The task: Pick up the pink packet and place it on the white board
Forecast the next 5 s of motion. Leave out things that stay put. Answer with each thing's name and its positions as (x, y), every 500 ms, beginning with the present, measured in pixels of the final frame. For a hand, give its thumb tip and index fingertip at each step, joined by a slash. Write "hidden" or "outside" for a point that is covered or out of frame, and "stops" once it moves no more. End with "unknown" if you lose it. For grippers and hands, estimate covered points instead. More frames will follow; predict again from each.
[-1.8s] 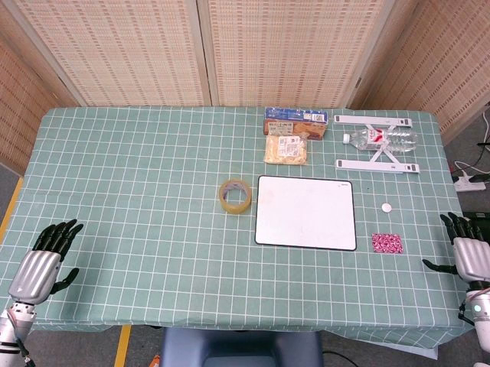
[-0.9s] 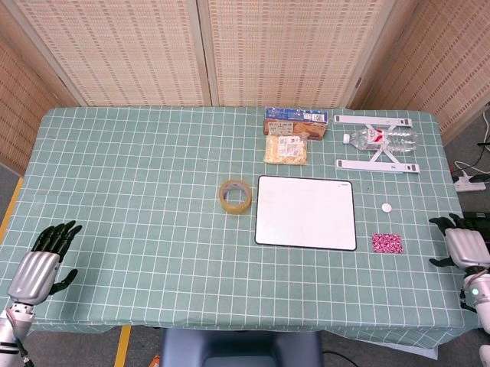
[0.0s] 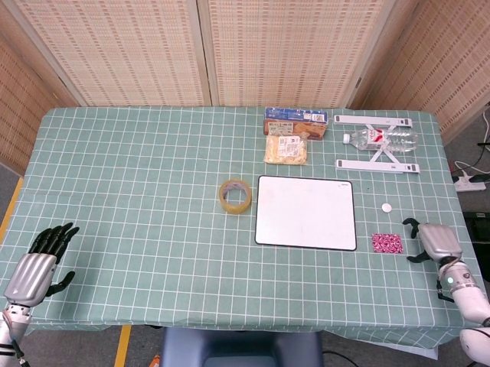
pink patterned packet: (387, 243) (387, 243) (387, 243) (387, 243) (387, 243) (386, 243) (382, 231) (343, 210) (316, 208) (310, 208) (309, 207)
left robot hand: (73, 272)/(79, 228) (74, 273)/(80, 228) (73, 274)/(78, 229) (69, 275)/(73, 230) (66, 275)/(70, 230) (66, 275)/(69, 230) (67, 276)/(70, 231) (69, 277)/(73, 232) stops
right robot hand: (407, 258)/(403, 223) (405, 256)/(401, 226) (400, 255)/(398, 227) (399, 254)/(396, 228) (398, 254)/(396, 231) (396, 254)/(395, 233) (392, 242)/(391, 221) (354, 220)/(352, 199) (328, 217)/(325, 197) (324, 215)/(320, 189) (350, 214)/(347, 185)

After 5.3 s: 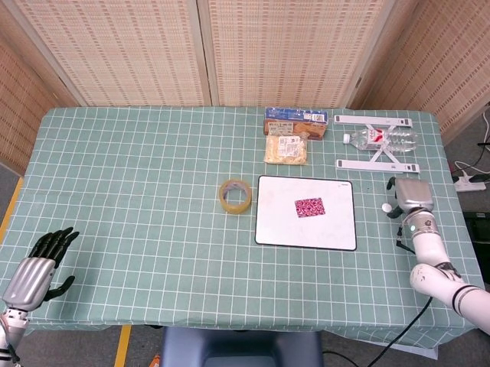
right robot hand: (387, 215)/(388, 189) (387, 219)/(388, 194) (385, 218)/(387, 195) (385, 217)/(387, 195) (385, 217)/(387, 195) (384, 216)/(386, 195) (383, 215)/(386, 195) (383, 215)/(386, 198) stops

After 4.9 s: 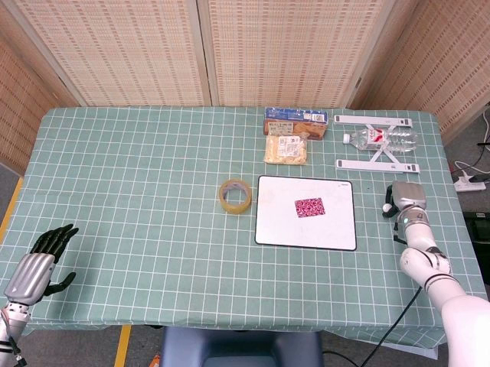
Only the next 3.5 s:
small white round magnet: (387, 207) (377, 202) (328, 198) (317, 202) (315, 203) stops
right robot hand: (384, 214)/(387, 203) (373, 209)/(377, 197) (325, 205)/(327, 193) (314, 210)/(316, 198) (312, 211)/(313, 199) (312, 211)/(310, 189) (356, 198)/(357, 160) (433, 226)/(459, 181)

